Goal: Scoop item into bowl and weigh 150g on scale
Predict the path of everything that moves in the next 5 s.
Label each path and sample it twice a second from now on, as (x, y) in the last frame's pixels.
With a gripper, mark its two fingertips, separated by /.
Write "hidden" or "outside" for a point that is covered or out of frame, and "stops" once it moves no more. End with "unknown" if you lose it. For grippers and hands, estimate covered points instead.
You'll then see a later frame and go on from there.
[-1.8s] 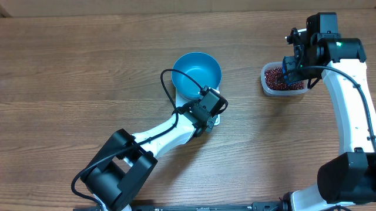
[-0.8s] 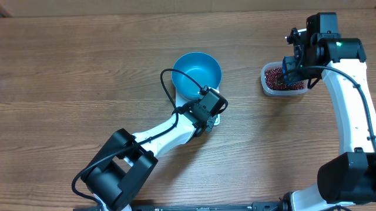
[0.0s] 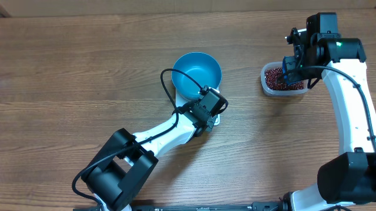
robot's left gripper: (201, 113)/(202, 113) (201, 113)/(201, 113) (201, 112)/(201, 112) (192, 125)/(192, 125) (190, 120)/(190, 120) (182, 123)/(196, 126) (173, 122)/(199, 130) (170, 117)/(196, 128) (165, 122)/(192, 131) (165, 122)/(191, 131) (166, 118)/(193, 127)

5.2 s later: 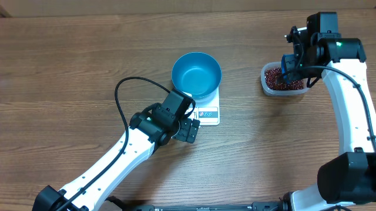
blue measuring scoop: (291, 68) (291, 67) (291, 67) (291, 68) (291, 69) (291, 69) (291, 69) (291, 69) (293, 69) (306, 52) (297, 63)
robot's left gripper: (166, 119)/(193, 127) (166, 121)/(194, 129) (166, 121)/(194, 128) (168, 113)/(196, 120) stops
robot's right gripper: (292, 70)/(292, 70) (292, 70)/(292, 70) (292, 70)/(292, 70) (292, 70)/(292, 70) (292, 70)/(292, 70) (292, 71)/(292, 71) (292, 71)/(292, 71) (292, 71)/(292, 71) (294, 70)/(294, 70) (307, 57)/(307, 57) (296, 63)/(296, 63)

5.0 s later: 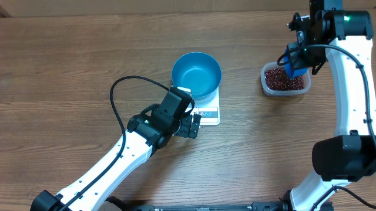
blue measuring scoop: (297, 63) (300, 70) (302, 74) (300, 76) (298, 77) (293, 79) (291, 79) stops
robot's right gripper: (296, 63)/(296, 63) (298, 69)/(298, 69) (300, 72)/(300, 72) (297, 71)/(297, 71) (294, 73)/(294, 73) (283, 80)/(283, 80) (280, 80)/(280, 80) (278, 80)/(278, 80) (277, 79)/(277, 79) (278, 78)/(278, 78) (283, 76)/(283, 76)

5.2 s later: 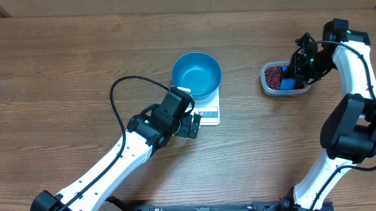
portion of red beans: (278, 78) (278, 78) (278, 78) (278, 77) (278, 77) (278, 77) (279, 77) (281, 77) (284, 77) (287, 77) (288, 76)
robot's right gripper: (283, 76)/(283, 76) (288, 77)/(288, 77) (288, 77)/(288, 77) (286, 77)/(286, 77) (286, 79)/(286, 79) (286, 78)/(286, 78) (292, 80)/(292, 80) (294, 80)/(294, 80) (303, 80)/(303, 80) stops

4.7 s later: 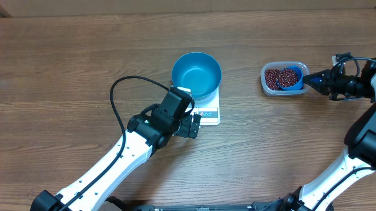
blue measuring scoop: (294, 78) (295, 76) (297, 75) (300, 69) (292, 58) (285, 46) (268, 43) (239, 51) (209, 60) (201, 62) (199, 63)
portion of red beans: (288, 77) (288, 74) (290, 73) (291, 67) (284, 56) (276, 45) (261, 43) (232, 53) (204, 62) (197, 68) (195, 72)
robot's right gripper: (303, 80)/(303, 80) (305, 77)/(305, 77) (307, 77)/(307, 77) (310, 72)/(310, 72) (320, 65)/(320, 65) (313, 60)/(313, 60) (265, 40)/(265, 40) (227, 51)/(227, 51) (212, 57)/(212, 57) (206, 55)/(206, 55) (206, 57)/(206, 57)

